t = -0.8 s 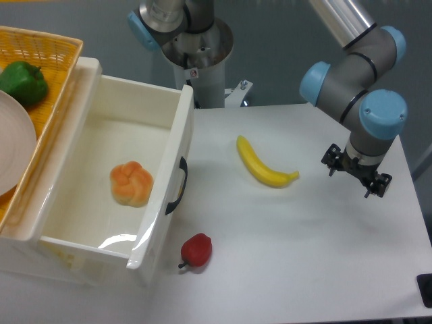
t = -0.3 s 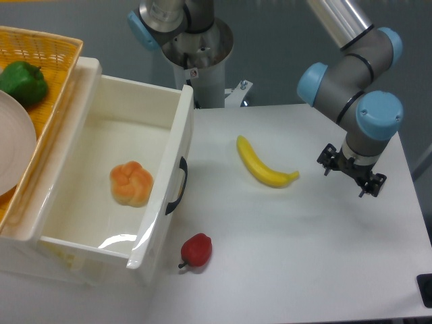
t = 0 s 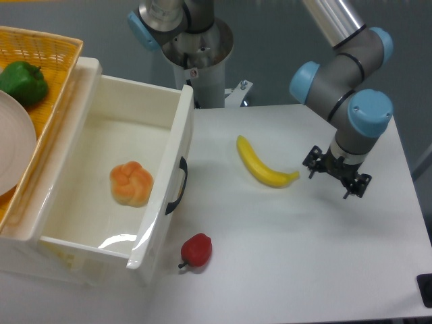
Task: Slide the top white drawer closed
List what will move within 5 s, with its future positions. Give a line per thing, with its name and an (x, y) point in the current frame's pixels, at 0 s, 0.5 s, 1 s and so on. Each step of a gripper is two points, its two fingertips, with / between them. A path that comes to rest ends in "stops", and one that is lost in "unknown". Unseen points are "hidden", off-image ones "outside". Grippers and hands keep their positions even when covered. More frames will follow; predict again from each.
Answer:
top white drawer with black handle: (116, 174) (116, 174) (116, 174) (116, 174) (116, 174) (116, 174) (114, 174) (104, 172) (95, 171) (83, 170) (73, 170)
orange bread roll: (131, 184) (131, 184) (131, 184) (131, 184) (131, 184) (131, 184) (129, 183) (117, 180) (104, 177) (89, 174) (76, 173)
white drawer cabinet: (62, 179) (62, 179) (62, 179) (62, 179) (62, 179) (62, 179) (61, 178) (59, 178) (58, 178) (53, 176) (48, 176)
yellow wicker basket: (30, 108) (30, 108) (30, 108) (30, 108) (30, 108) (30, 108) (29, 108) (27, 105) (26, 104) (22, 98) (18, 92)
green bell pepper: (23, 83) (23, 83) (23, 83) (23, 83) (23, 83) (23, 83) (22, 83) (19, 82) (18, 82) (12, 81) (8, 81)
white plate: (11, 142) (11, 142) (11, 142) (11, 142) (11, 142) (11, 142) (10, 141) (9, 140) (8, 140) (5, 136) (3, 132)
gripper: (344, 195)/(312, 176) (325, 197)/(291, 186) (277, 209)/(276, 209) (236, 199)/(236, 199) (200, 199)/(200, 199) (191, 199)/(191, 199) (184, 194)/(184, 194) (168, 188)/(168, 188) (155, 186)/(155, 186) (137, 183)/(137, 183) (125, 183)/(125, 183)

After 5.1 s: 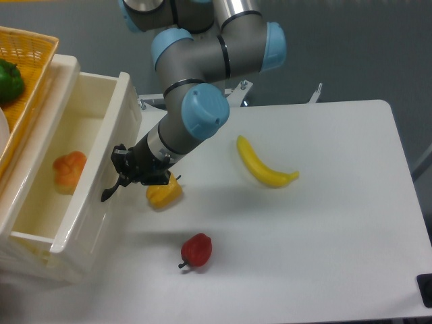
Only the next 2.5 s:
top white drawer with black handle: (71, 170) (62, 169) (54, 167) (52, 167) (52, 167) (57, 165)
gripper: (123, 183)/(123, 183) (113, 180)/(113, 180) (86, 179)/(86, 179) (87, 181)/(82, 179) (218, 200)/(179, 194) (338, 186)/(299, 184)

